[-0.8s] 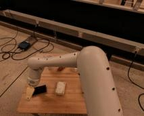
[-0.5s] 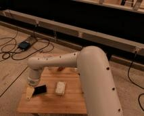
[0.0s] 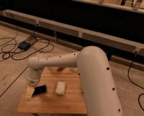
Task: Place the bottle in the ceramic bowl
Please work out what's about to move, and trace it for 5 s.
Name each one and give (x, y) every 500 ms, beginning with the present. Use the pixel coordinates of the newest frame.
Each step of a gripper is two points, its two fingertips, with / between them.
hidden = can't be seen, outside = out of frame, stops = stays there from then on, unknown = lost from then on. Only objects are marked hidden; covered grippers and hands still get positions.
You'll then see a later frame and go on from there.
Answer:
clear plastic bottle with white label: (80, 65) (80, 65) (80, 65) (80, 65) (80, 65) (80, 65) (80, 65) (81, 65) (85, 66) (89, 67) (89, 67)
robot's right gripper: (28, 103)/(33, 89) (28, 103)/(33, 89) (28, 103)/(33, 89) (33, 101)/(37, 88) (50, 93)/(50, 81) (64, 85)/(63, 72) (71, 79)/(69, 67) (77, 77)/(75, 65) (79, 75)/(77, 63) (80, 75)/(77, 64) (81, 73)/(79, 62)

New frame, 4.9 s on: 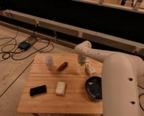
clear plastic bottle with white label: (89, 67) (89, 67) (89, 67) (89, 67) (89, 67) (90, 65) (89, 62) (88, 66) (89, 74) (93, 82) (96, 86)
robot's right gripper: (81, 74)/(78, 63) (84, 71)/(84, 60) (86, 71)/(90, 60) (86, 73)/(90, 64) (87, 70)/(89, 67) (88, 67)/(88, 66) (89, 63)/(90, 63) (86, 67)/(87, 67) (88, 75)/(89, 75) (92, 83)/(93, 82) (92, 91)/(98, 84)

